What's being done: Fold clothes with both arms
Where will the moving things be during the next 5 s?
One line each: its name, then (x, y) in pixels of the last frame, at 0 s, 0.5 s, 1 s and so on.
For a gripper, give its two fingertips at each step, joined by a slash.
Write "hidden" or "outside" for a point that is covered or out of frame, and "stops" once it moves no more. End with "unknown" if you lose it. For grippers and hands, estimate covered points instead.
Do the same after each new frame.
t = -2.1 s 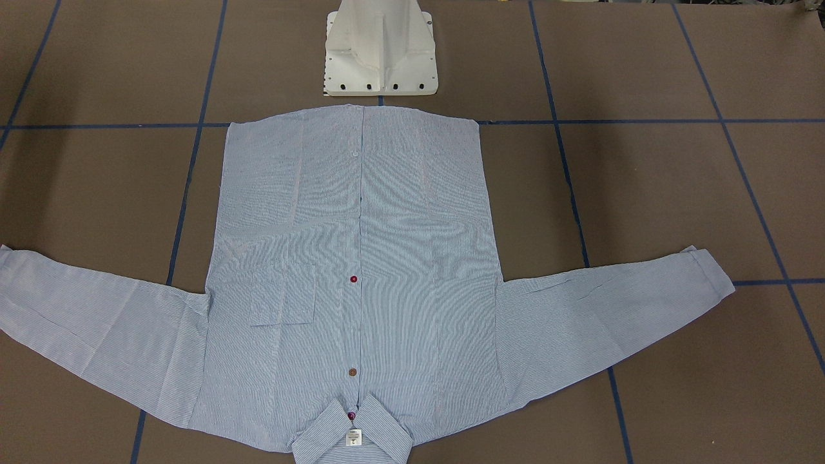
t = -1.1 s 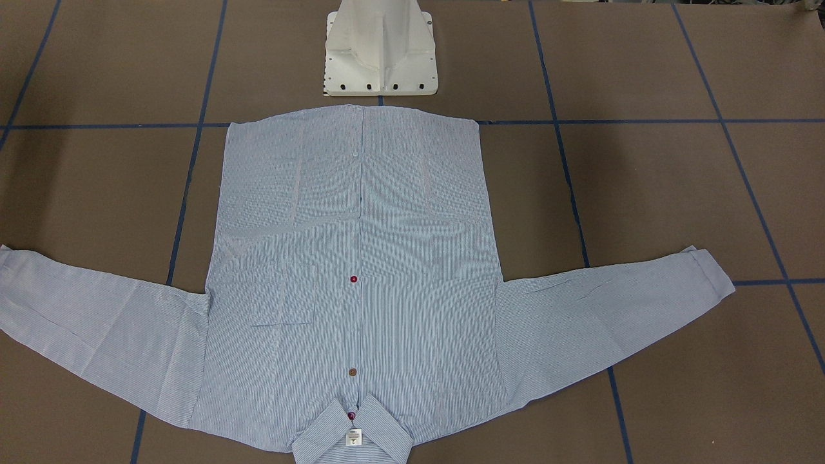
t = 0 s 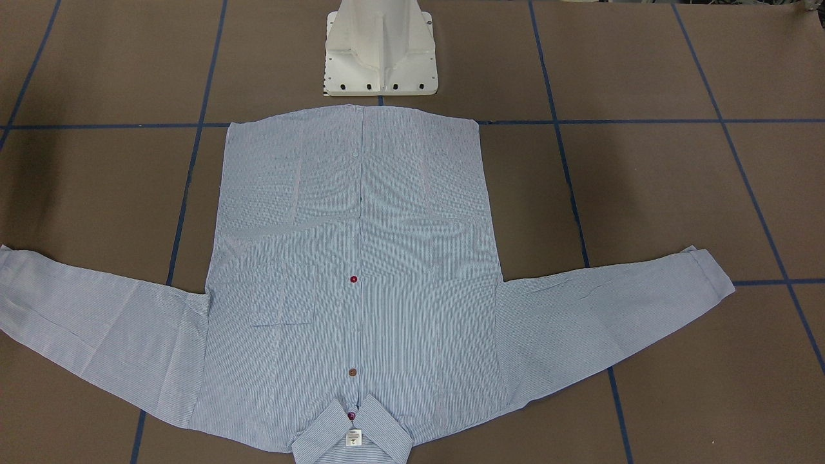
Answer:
robot's right gripper: outside outside (7, 253)/outside (12, 253)/outside (17, 256)/outside (14, 256)/outside (11, 255)/outside outside stops

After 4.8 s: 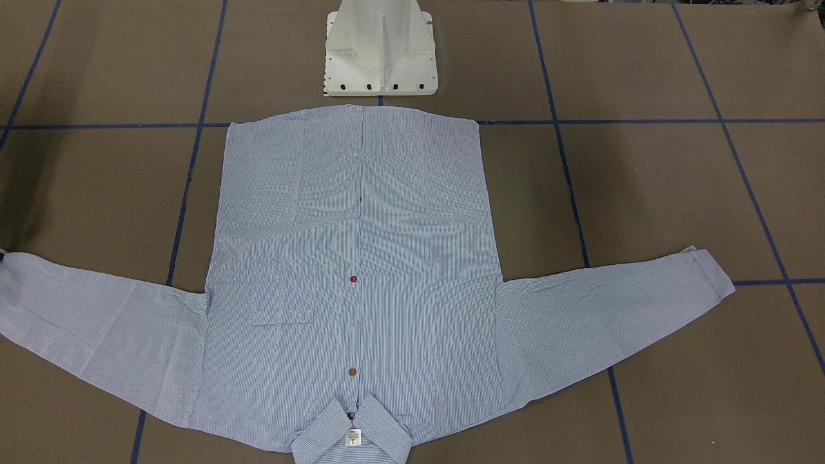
light blue striped shirt: (357, 291) (357, 291) (357, 291) (357, 291) (357, 291) (361, 291) (368, 291) (380, 290) (391, 288) stops
robot's right gripper: outside outside outside outside outside outside (77, 268)/(77, 268) (241, 269)/(241, 269) (322, 255)/(322, 255) (375, 258)/(375, 258) (413, 267)/(413, 267)

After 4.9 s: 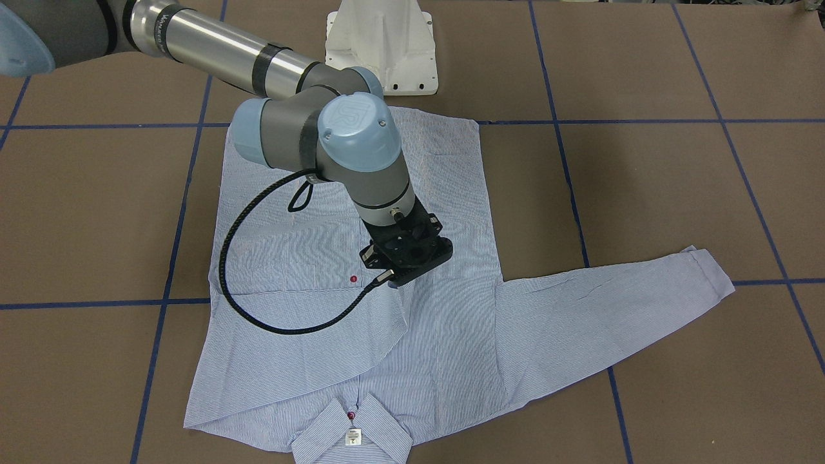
robot's left gripper: outside outside outside outside/(803, 232) (772, 240)/(738, 244) (733, 254)/(705, 260) (725, 261)/(703, 266) (719, 264)/(707, 267) stops
robot's right gripper: (410, 267)/(410, 267) (457, 256)/(440, 266) (481, 240)/(437, 262) (453, 231)/(402, 247) (384, 224)/(326, 232) (349, 219)/(290, 226) stops

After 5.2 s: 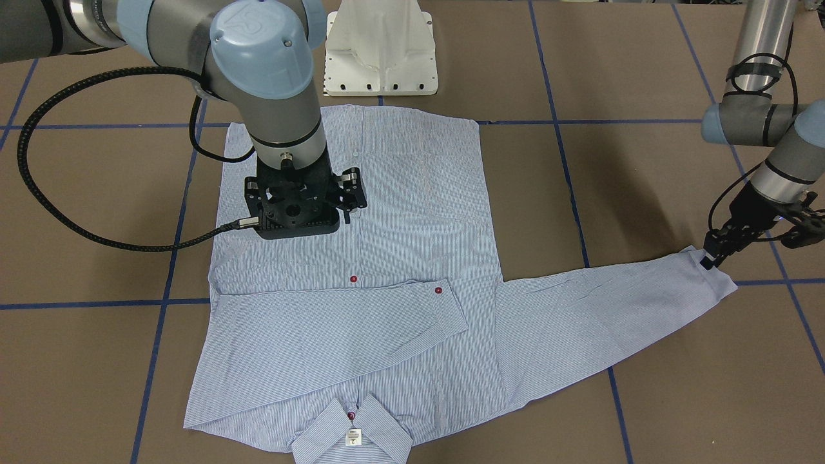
light blue striped shirt: (394, 287) (394, 287) (393, 287) (391, 287) (379, 285) (368, 282) (356, 280) stops
robot's left gripper: (710, 267)/(704, 268) (707, 267)/(703, 268) (696, 266)/(696, 266) (662, 274)/(662, 274) (581, 272)/(580, 272) (476, 261)/(476, 261) (395, 245)/(395, 246) (357, 225)/(357, 225) (332, 239)/(331, 239) (300, 224)/(300, 224) (293, 213)/(272, 216)
robot's right gripper: (345, 220)/(286, 226) (344, 220)/(285, 226) (331, 218)/(272, 224) (265, 225)/(205, 228) (177, 218)/(114, 222) (122, 212)/(58, 218) (116, 212)/(51, 218) (115, 213)/(50, 218) (115, 213)/(50, 219) (119, 212)/(55, 218) (132, 205)/(71, 213)

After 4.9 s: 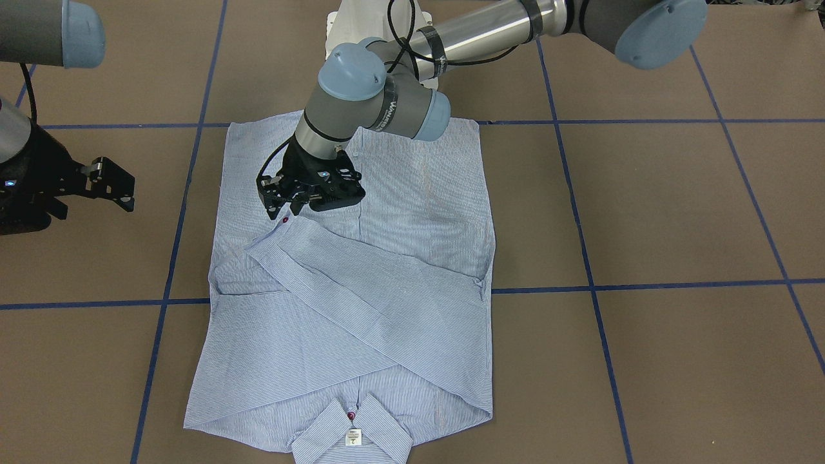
robot's left gripper: (291, 214)/(275, 217) (341, 201)/(296, 205) (437, 187)/(391, 189) (470, 179)/(423, 180) (471, 179)/(424, 180) (473, 181)/(426, 182) (474, 180)/(427, 181) (475, 181)/(429, 182) (481, 184)/(436, 186) (506, 175)/(466, 180) (487, 146)/(452, 151)
robot's right gripper: (131, 207)/(69, 214) (166, 194)/(109, 199) (217, 177)/(171, 181) (235, 149)/(193, 151) (254, 135)/(215, 135) (257, 127)/(222, 127) (248, 125)/(217, 124) (240, 125)/(228, 125) (237, 123)/(236, 123) (248, 116)/(248, 116) (260, 116)/(260, 116)

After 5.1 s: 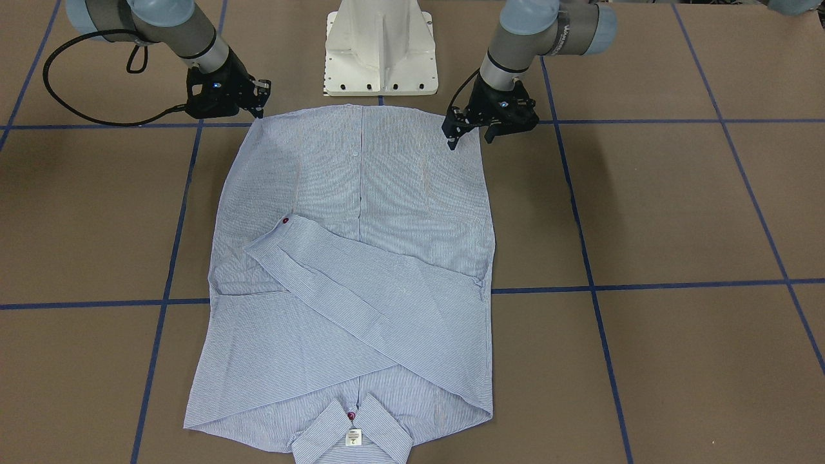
light blue striped shirt: (351, 278) (351, 278) (351, 278) (351, 278) (351, 278) (351, 278) (351, 278) (351, 278) (353, 272) (360, 253) (367, 233)
robot's left gripper: (486, 143)/(451, 149) (486, 137)/(455, 143) (482, 135)/(461, 140) (480, 134)/(464, 138) (483, 133)/(467, 138) (484, 132)/(468, 136) (481, 130)/(468, 134) (476, 132)/(472, 133) (472, 128)/(472, 128) (476, 110)/(476, 110) (478, 64)/(478, 64)
robot's right gripper: (261, 116)/(260, 116) (262, 117)/(262, 117) (262, 118)/(261, 118) (260, 119)/(260, 119) (260, 119)/(259, 119) (259, 119)/(259, 119) (258, 119)/(257, 119) (257, 120)/(256, 120) (256, 120)/(256, 120) (252, 108)/(251, 108) (251, 59)/(251, 59)

